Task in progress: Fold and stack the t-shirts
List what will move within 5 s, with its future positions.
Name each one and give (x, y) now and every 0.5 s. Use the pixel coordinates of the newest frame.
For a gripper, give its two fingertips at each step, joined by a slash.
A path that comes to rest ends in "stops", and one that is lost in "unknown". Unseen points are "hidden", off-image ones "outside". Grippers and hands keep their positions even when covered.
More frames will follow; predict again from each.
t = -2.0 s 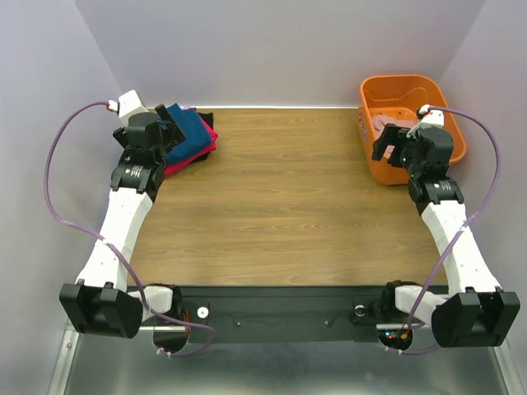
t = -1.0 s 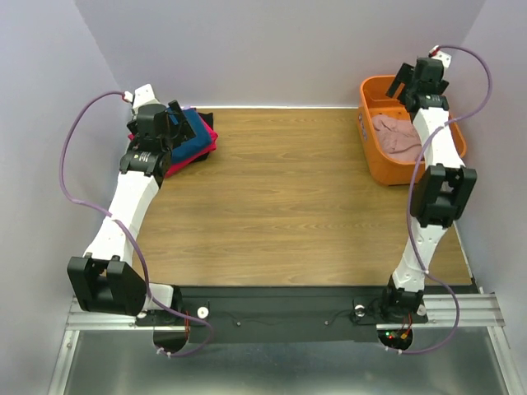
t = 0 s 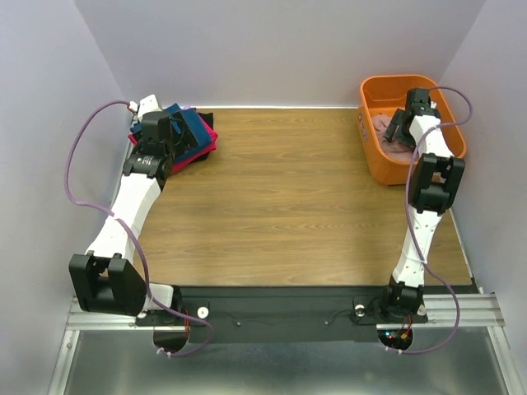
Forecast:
pink printed t-shirt: (397, 137) (397, 137) (400, 128) (400, 78) (249, 86) (270, 204) (270, 204) (270, 204) (270, 204) (270, 203) (269, 198)
robot's left gripper: (166, 148)/(191, 136) (161, 149)/(186, 136) (159, 149)/(184, 136) (158, 154)/(183, 141) (156, 156)/(181, 143) (161, 172)/(185, 160) (205, 196)/(227, 188) (244, 208)/(265, 209) (252, 211)/(267, 212) (259, 214)/(260, 214) (242, 197)/(242, 197)
robot's right gripper: (393, 142)/(416, 151) (400, 146)/(401, 146) (409, 116)/(410, 117) (410, 32)/(411, 33) (281, 49)/(282, 48) (291, 148)/(315, 143) (291, 201)/(312, 194) (298, 213)/(320, 209) (286, 214)/(302, 205) (285, 231)/(294, 225) (308, 205)/(308, 205)

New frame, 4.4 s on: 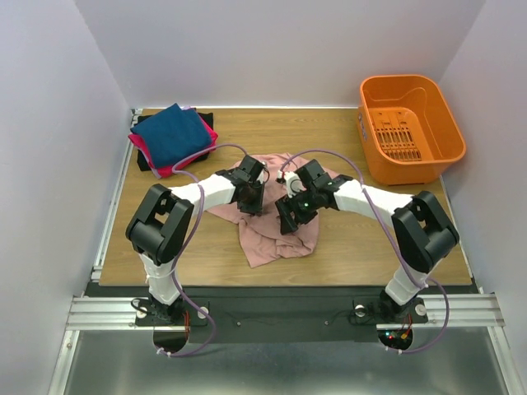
pink printed t-shirt: (270, 204) (269, 199) (268, 193) (268, 190) (268, 190) (268, 190) (267, 189) (270, 181) (278, 181) (280, 184) (280, 185)
robot's left gripper: (257, 213)/(261, 214) (252, 205)/(252, 205) (210, 183)/(223, 181) (268, 169)/(285, 172) (272, 208)/(288, 213) (269, 218)/(284, 223) (269, 209)/(269, 209) (223, 147)/(223, 147) (175, 153)/(183, 150) (175, 184)/(198, 172) (187, 173)/(200, 165)
robot's right gripper: (281, 232)/(293, 224) (301, 217)/(301, 217) (331, 195)/(331, 195) (326, 213)/(343, 212) (319, 213)/(339, 213) (320, 213)/(339, 213) (333, 212)/(333, 212) (352, 154)/(352, 154) (362, 136)/(362, 136) (334, 137)/(353, 139) (330, 170)/(350, 173)

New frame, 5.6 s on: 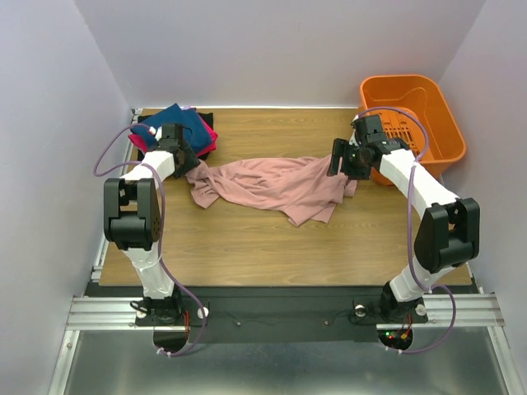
pink printed t-shirt: (280, 185) (280, 185) (280, 185) (279, 185) (278, 184) (278, 184) (278, 184) (278, 184) (278, 184) (276, 170) (274, 152)
robot's left gripper: (184, 173)/(195, 166) (183, 174)/(194, 167) (188, 173)/(190, 172) (188, 165)/(188, 165) (186, 156)/(186, 156) (184, 153)/(184, 153) (184, 155)/(184, 155) (184, 158)/(184, 158) (185, 157)/(185, 157) (180, 149)/(180, 149) (163, 113)/(163, 113)
robot's right gripper: (328, 174)/(347, 177) (327, 174)/(347, 178) (327, 174)/(347, 178) (328, 196)/(348, 199) (322, 215)/(340, 216) (322, 220)/(337, 220) (322, 221)/(336, 219) (322, 221)/(334, 219) (325, 217)/(325, 217) (344, 181)/(344, 181) (384, 91)/(384, 91)

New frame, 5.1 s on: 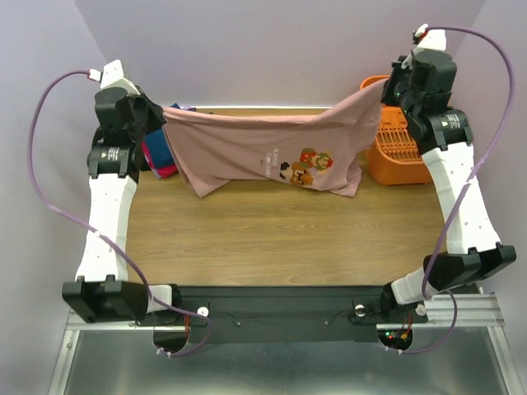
pink printed t-shirt: (273, 148) (292, 158) (313, 202) (304, 170) (296, 138) (303, 161) (310, 212) (289, 220) stops
robot's left gripper: (160, 107)/(160, 107) (137, 103)/(137, 103) (133, 119)/(133, 119) (181, 129)/(181, 129) (169, 104)/(169, 104) (104, 107)/(104, 107) (154, 114)/(154, 114) (160, 138)/(182, 126) (197, 171)/(220, 161) (210, 200)/(231, 189) (217, 196)/(238, 186)
robot's right gripper: (391, 81)/(391, 81) (483, 58)/(483, 58) outside (394, 85)/(394, 85) (410, 67)/(410, 67) outside (469, 36)/(469, 36) (330, 87)/(356, 89) (340, 131)/(367, 131) (327, 180)/(351, 182) (319, 185)/(342, 185)

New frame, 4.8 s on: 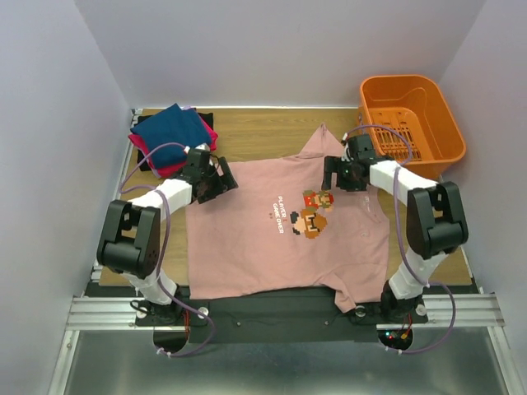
pink printed t-shirt: (288, 224) (287, 215) (282, 193) (282, 193) (282, 193) (282, 193) (282, 193) (282, 193) (282, 193) (283, 189) (284, 185)
robot's left gripper: (215, 195)/(236, 185) (215, 190)/(235, 179) (209, 168)/(228, 157) (203, 168)/(226, 158) (187, 237)/(208, 219) (189, 259)/(202, 235) (197, 265)/(202, 241) (203, 267)/(206, 248) (205, 258)/(205, 258) (205, 223)/(205, 223) (200, 214)/(200, 214)
robot's right gripper: (322, 188)/(345, 189) (315, 172)/(338, 173) (303, 150)/(324, 151) (301, 146)/(322, 147) (308, 151)/(330, 152) (307, 156)/(329, 158) (308, 157)/(329, 159) (309, 157)/(331, 158) (309, 156)/(331, 158) (313, 180)/(334, 183) (311, 184)/(333, 184)

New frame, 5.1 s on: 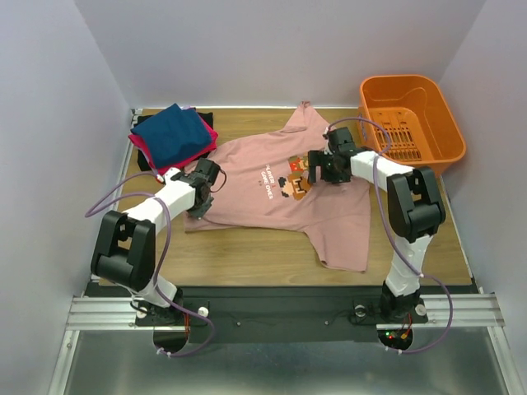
pink printed t-shirt: (283, 184) (282, 178) (282, 174) (282, 174) (282, 174) (282, 174) (282, 174) (282, 173) (284, 174) (287, 179) (287, 182)
robot's left gripper: (199, 213)/(199, 213) (198, 202)/(198, 202) (204, 193)/(204, 193) (205, 193)/(205, 193) (205, 192)/(205, 192) (205, 192)/(205, 192) (206, 193)/(206, 193) (205, 190)/(205, 190) (206, 205)/(206, 205) (208, 216)/(208, 216) (210, 223)/(210, 223)
robot's right gripper: (309, 181)/(332, 181) (300, 158)/(321, 158) (320, 180)/(345, 183) (342, 222)/(367, 231) (348, 237)/(366, 244) (354, 242)/(363, 245) (358, 239)/(358, 239) (358, 217)/(358, 217) (372, 207)/(372, 207) (382, 214)/(382, 214) (382, 217)/(382, 217)

